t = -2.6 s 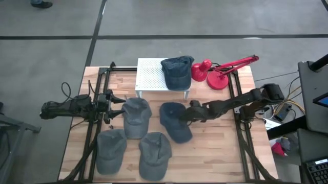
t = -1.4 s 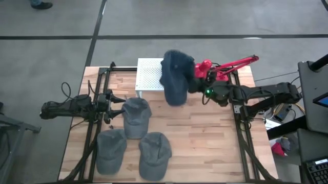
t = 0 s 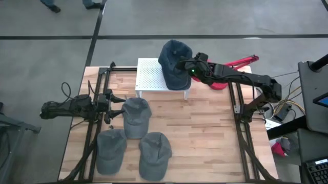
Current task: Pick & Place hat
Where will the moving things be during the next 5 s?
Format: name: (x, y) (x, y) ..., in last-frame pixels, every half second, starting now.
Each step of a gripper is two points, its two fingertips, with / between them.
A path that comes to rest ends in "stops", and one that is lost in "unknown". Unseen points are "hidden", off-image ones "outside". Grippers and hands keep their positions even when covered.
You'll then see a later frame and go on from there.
robot's right gripper: (187, 62)/(187, 62) (189, 61)/(189, 61) (192, 62)/(192, 62) (191, 62)/(192, 62) (190, 61)/(193, 63) (187, 64)/(190, 66) (186, 65)/(190, 67) (186, 64)/(190, 64) (186, 62)/(189, 62) (191, 60)/(194, 60) (189, 60)/(192, 60)

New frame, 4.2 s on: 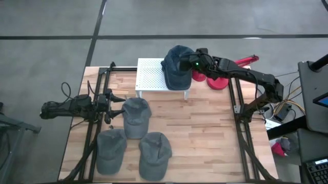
robot's left gripper: (126, 101)/(125, 111) (126, 101)/(125, 111) (126, 101)/(125, 110) (126, 102)/(125, 110) (126, 102)/(125, 110) (126, 102)/(125, 110) (126, 102)/(125, 110) (126, 101)/(125, 108) (129, 100)/(129, 107) (137, 102)/(140, 108) (136, 105)/(142, 111)
robot's right gripper: (189, 60)/(192, 60) (191, 62)/(194, 62) (187, 58)/(190, 58) (183, 63)/(185, 62) (177, 85)/(180, 83) (176, 107)/(178, 105) (178, 117)/(180, 115) (179, 122)/(180, 120) (187, 118)/(188, 117) (201, 108)/(201, 107) (210, 106)/(210, 105)

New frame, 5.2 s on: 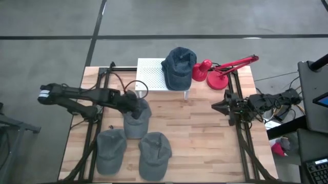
gray cap: (136, 118) (136, 118) (136, 118) (136, 118) (136, 118) (137, 118) (137, 117) (138, 117) (140, 117) (144, 110) (146, 99)
robot's left gripper: (133, 107)/(140, 111) (129, 108)/(137, 111) (125, 108)/(134, 108) (125, 110)/(134, 110) (124, 110)/(133, 110) (125, 113)/(134, 111) (127, 114)/(132, 113) (130, 112)/(130, 112) (134, 108)/(134, 108) (140, 101)/(140, 101) (139, 85)/(139, 85)

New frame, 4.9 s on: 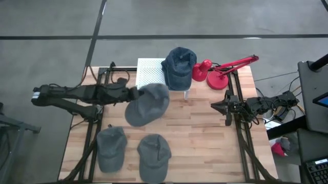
gray cap: (148, 104) (137, 78) (137, 64) (141, 62) (147, 65) (149, 66) (148, 68) (147, 70) (149, 70) (150, 71) (149, 73)
robot's left gripper: (142, 90)/(142, 90) (122, 64)/(122, 64) (124, 58)/(124, 58) (127, 56)/(127, 56) (136, 60)/(136, 60) (137, 61)/(137, 61) (137, 65)/(137, 65) (135, 65)/(135, 65) (137, 66)/(137, 66) (137, 68)/(138, 66) (136, 69)/(140, 64)

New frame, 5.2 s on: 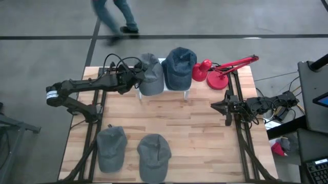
gray cap: (111, 149) (111, 149) (111, 149) (111, 149) (111, 149) (111, 149) (111, 149) (111, 149) (111, 149) (111, 149) (119, 148)
robot's left gripper: (137, 70)/(141, 65) (135, 68)/(140, 63) (134, 68)/(139, 66) (138, 101)/(144, 100) (128, 125)/(135, 125) (115, 135)/(124, 135) (110, 135)/(119, 136) (100, 140)/(110, 140) (97, 143)/(107, 143) (103, 147)/(112, 147) (119, 147)/(128, 145)

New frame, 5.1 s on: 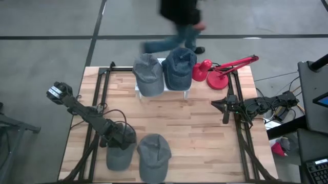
gray cap: (121, 147) (121, 148) (122, 148) (124, 149) (129, 150) (129, 148) (130, 140) (139, 123) (144, 100) (149, 80) (151, 73)
gray cap: (154, 158) (154, 158) (154, 158) (155, 159) (158, 159) (160, 158) stops
robot's left gripper: (121, 146)/(129, 145) (105, 136)/(115, 135) (107, 140)/(116, 140) (115, 147)/(122, 146) (120, 147)/(120, 147) (120, 144)/(120, 144) (119, 137)/(119, 137) (129, 116)/(129, 116) (131, 94)/(131, 94) (135, 80)/(135, 80) (140, 69)/(140, 69)

